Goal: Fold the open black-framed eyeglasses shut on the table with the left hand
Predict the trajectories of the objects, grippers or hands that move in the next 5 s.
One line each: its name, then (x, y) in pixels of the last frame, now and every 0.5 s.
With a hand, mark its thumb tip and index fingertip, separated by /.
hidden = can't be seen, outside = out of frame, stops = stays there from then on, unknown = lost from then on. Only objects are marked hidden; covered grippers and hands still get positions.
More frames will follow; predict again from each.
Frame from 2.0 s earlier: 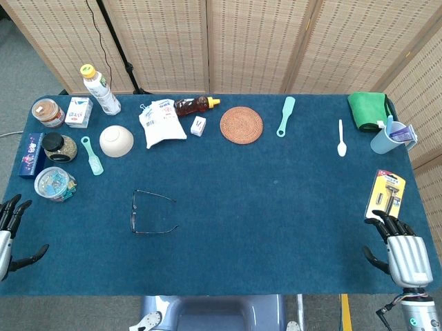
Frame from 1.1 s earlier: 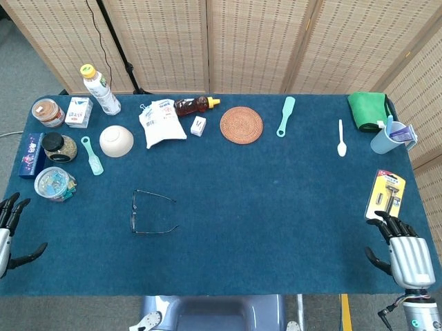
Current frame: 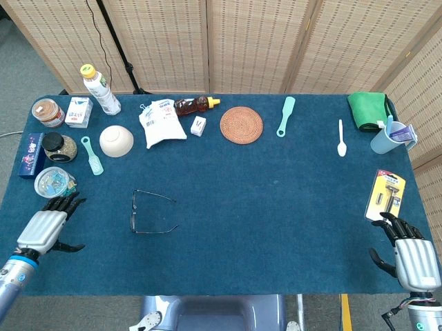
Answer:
black-framed eyeglasses: (148, 212) (148, 212) (148, 213) (151, 216) (161, 222) (180, 227) (193, 227) stops
left robot hand: (85, 246)/(86, 199) (114, 241)/(116, 198) (126, 239)/(130, 198) (135, 238)/(139, 199) (154, 240)/(159, 200) (167, 243)/(174, 201) (171, 239)/(177, 197) (163, 241)/(180, 199) (172, 250)/(193, 219) (180, 256)/(199, 228) (176, 254)/(194, 227)
right robot hand: (371, 249)/(372, 223) (373, 250)/(374, 224) (377, 252)/(379, 226) (381, 253)/(384, 227) (386, 255)/(388, 229) (389, 256)/(392, 230) (391, 257)/(394, 230) (387, 255)/(390, 230) (392, 257)/(396, 231) (396, 258)/(401, 233) (397, 259)/(402, 233)

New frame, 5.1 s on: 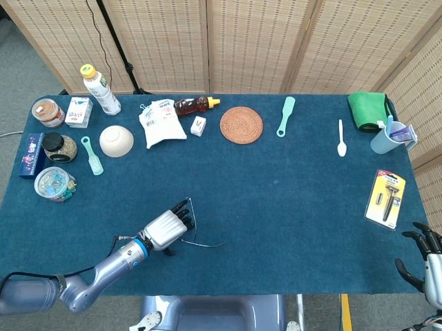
black-framed eyeglasses: (192, 226) (180, 223) (171, 222) (168, 222) stops
left robot hand: (175, 254)/(193, 227) (168, 249)/(183, 224) (156, 246)/(168, 220) (150, 248)/(164, 214) (148, 270)/(168, 225) (147, 292)/(173, 245) (145, 291)/(176, 252) (141, 269)/(177, 243) (141, 254)/(179, 234) (143, 243)/(176, 224) (143, 234)/(175, 214)
right robot hand: (397, 259)/(402, 233) (394, 258)/(398, 232) (391, 257)/(395, 231) (388, 257)/(391, 231) (385, 257)/(388, 231) (384, 258)/(387, 232) (385, 259)/(388, 232) (387, 259)/(390, 233) (389, 259)/(393, 233) stops

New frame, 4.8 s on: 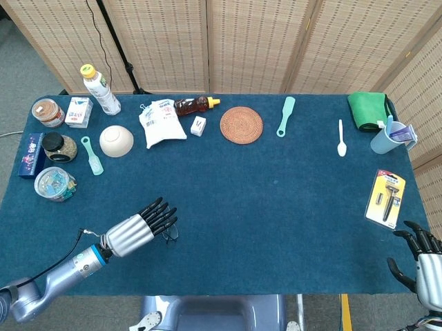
left robot hand: (145, 237)/(177, 219) (141, 228)/(171, 208) (137, 227)/(165, 205) (135, 230)/(163, 202) (142, 240)/(166, 202) (157, 257)/(173, 209) (163, 265)/(177, 217) (162, 257)/(178, 214) (165, 254)/(182, 212) (169, 252)/(185, 211) (169, 250)/(184, 210)

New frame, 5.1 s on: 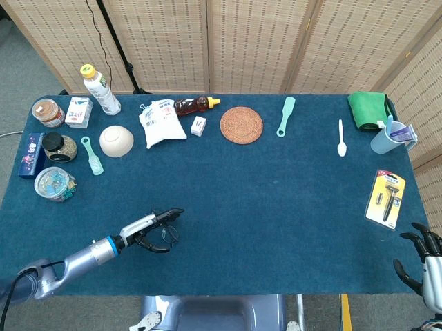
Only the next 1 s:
left robot hand: (169, 250)/(184, 210) (160, 245)/(173, 201) (135, 240)/(140, 194)
right robot hand: (396, 260)/(400, 234) (392, 258)/(395, 232) (386, 254)/(388, 229)

